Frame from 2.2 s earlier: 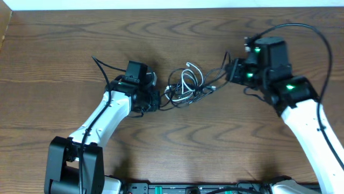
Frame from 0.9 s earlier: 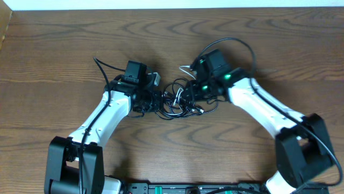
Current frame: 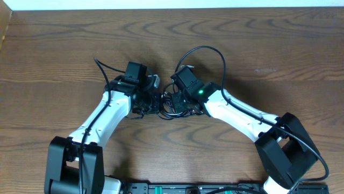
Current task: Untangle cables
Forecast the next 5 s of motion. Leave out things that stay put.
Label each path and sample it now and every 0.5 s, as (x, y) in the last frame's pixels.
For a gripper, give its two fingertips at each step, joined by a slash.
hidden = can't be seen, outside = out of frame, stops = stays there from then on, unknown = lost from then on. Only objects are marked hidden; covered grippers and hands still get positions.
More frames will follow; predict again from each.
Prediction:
black cable: (182, 104) (182, 104) (188, 103) (198, 101) (197, 101) (197, 101) (197, 101) (198, 102) (199, 103) (195, 99) (189, 92)
white cable: (182, 97) (183, 97) (190, 98) (200, 98) (200, 99) (200, 99) (200, 99) (201, 100) (203, 100) (200, 98) (194, 94)
robot's left gripper: (161, 108)/(164, 108) (158, 109)/(166, 108) (156, 109)/(169, 108) (166, 94)/(178, 95) (173, 92)/(184, 91) (174, 92)/(183, 92) (178, 96)/(183, 95) (183, 97)/(186, 96) (184, 100)/(184, 100) (169, 91)/(169, 91) (164, 80)/(164, 80)
robot's right gripper: (176, 103)/(180, 102) (178, 102)/(183, 101) (191, 97)/(191, 97) (197, 98)/(197, 98) (197, 99)/(197, 99) (197, 99)/(197, 99) (197, 100)/(197, 100) (197, 100)/(197, 100) (197, 100)/(197, 100) (206, 99)/(206, 99) (207, 99)/(207, 99)

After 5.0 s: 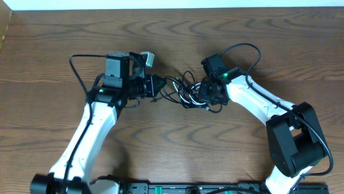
black cable: (190, 93) (179, 86) (199, 93) (201, 93) (200, 93) (200, 93) (201, 92) (198, 90) (189, 83) (184, 82) (183, 85)
white cable: (194, 94) (187, 88) (202, 93) (202, 94) (202, 94) (202, 94) (202, 94) (199, 92) (193, 87) (191, 86) (193, 88)
robot's left gripper: (164, 80)/(165, 80) (149, 70)/(150, 70) (122, 66)/(123, 66) (144, 73)/(151, 70) (171, 81)/(179, 78) (181, 85)/(190, 83) (190, 90)/(190, 90) (178, 81)/(179, 81) (159, 67)/(160, 67) (154, 70)/(155, 69) (145, 68)/(146, 68)
robot's right gripper: (207, 99)/(207, 99) (209, 99)/(209, 99) (230, 98)/(230, 98) (230, 97)/(230, 97) (227, 97)/(227, 97) (227, 98)/(227, 98) (227, 98)/(227, 98) (226, 98)/(226, 98) (221, 100)/(221, 100) stops

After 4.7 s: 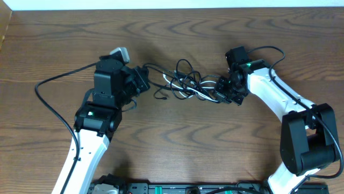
black cable: (184, 82) (183, 86) (197, 89) (285, 115) (241, 88) (228, 126) (248, 144) stops
white cable: (191, 87) (195, 89) (211, 92) (293, 108) (250, 87) (230, 120) (248, 136) stops
robot's left gripper: (145, 68)/(145, 67) (138, 78)/(139, 78) (150, 86)/(151, 86) (126, 80)/(127, 79) (147, 79)/(148, 79) (160, 85)/(169, 85) (184, 99)/(197, 101) (209, 133)/(221, 136) (222, 154)/(232, 159) (219, 152)/(230, 156) (221, 151)/(233, 156)
robot's right gripper: (219, 100)/(219, 100) (227, 97)/(227, 97) (250, 97)/(250, 97) (289, 101)/(289, 101) (244, 62)/(244, 62) (243, 97)/(252, 101) (247, 100)/(268, 108) (257, 98)/(279, 109) (257, 95)/(280, 106) (259, 92)/(282, 104) (259, 92)/(282, 103)

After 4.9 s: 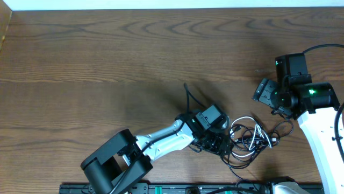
black cable: (250, 144) (250, 144) (250, 144) (238, 135) (226, 126) (210, 113) (198, 106) (192, 103) stops
white cable: (249, 136) (249, 136) (249, 136) (239, 129) (230, 121) (217, 111) (203, 102) (194, 98) stops
robot's left gripper: (220, 150)/(233, 155) (221, 151)/(234, 155) (222, 154)/(235, 159) (228, 154)/(228, 154) (201, 109)/(201, 109) (172, 79)/(173, 79) (148, 72)/(161, 69) (160, 99)/(179, 96) (156, 99)/(175, 97) (151, 97)/(171, 95) (151, 97)/(171, 95)
robot's right gripper: (259, 92)/(282, 104) (259, 91)/(282, 102) (259, 90)/(282, 102) (259, 90)/(281, 101) (246, 91)/(270, 99) (235, 95)/(258, 102) (223, 99)/(245, 104) (212, 94)/(233, 95) (204, 96)/(221, 92) (206, 102)/(215, 98) (205, 100)/(210, 97)

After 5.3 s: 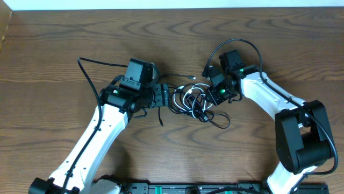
black cable: (192, 103) (192, 103) (198, 92) (203, 81) (205, 69) (203, 59) (218, 66) (214, 70) (207, 75) (200, 81) (193, 84)
white cable: (194, 98) (193, 98) (202, 91) (210, 83) (214, 75) (208, 68) (222, 84) (212, 90) (210, 94) (207, 98) (203, 100)
robot's left gripper: (151, 97)/(171, 95) (151, 97)/(171, 95) (151, 96)/(171, 94) (151, 96)/(171, 94) (156, 92)/(175, 91) (163, 86)/(182, 85) (194, 70)/(207, 77) (198, 64)/(210, 78) (208, 61)/(222, 79) (213, 65)/(214, 66) (188, 48)/(188, 49)
robot's right gripper: (206, 99)/(209, 97) (206, 102)/(206, 102) (209, 97)/(209, 97) (209, 62)/(209, 62) (213, 36)/(213, 36) (220, 32)/(220, 32) (225, 34)/(225, 34) (221, 29)/(221, 29) (216, 31)/(216, 31) (214, 32)/(214, 32) (215, 55)/(232, 60)

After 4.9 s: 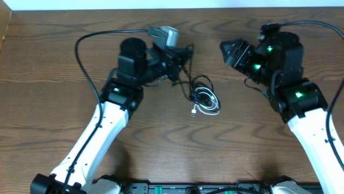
black cable: (194, 85) (190, 79) (185, 74) (182, 63) (183, 49) (232, 63) (212, 60) (200, 62) (194, 68) (188, 73) (187, 74)
white cable: (205, 101) (196, 93) (186, 86) (182, 75) (193, 58) (238, 64) (217, 61) (206, 67) (203, 76) (199, 85) (199, 87)
robot's left gripper: (192, 50)/(192, 51) (188, 34)/(189, 34) (186, 25)/(187, 25) (180, 16)/(181, 16) (122, 2)/(123, 2) (43, 8)/(43, 7) (82, 21)/(83, 20) (144, 67)/(144, 67) (173, 92)/(184, 93) (170, 80)/(182, 88) (178, 76)/(189, 86)
robot's right gripper: (221, 46)/(234, 54) (194, 84)/(209, 81) (181, 99)/(191, 87) (181, 80)/(181, 80) (218, 74)/(218, 74) (261, 82)/(261, 82) (222, 72)/(222, 72) (204, 80)/(204, 80) (204, 83)/(204, 83) stops

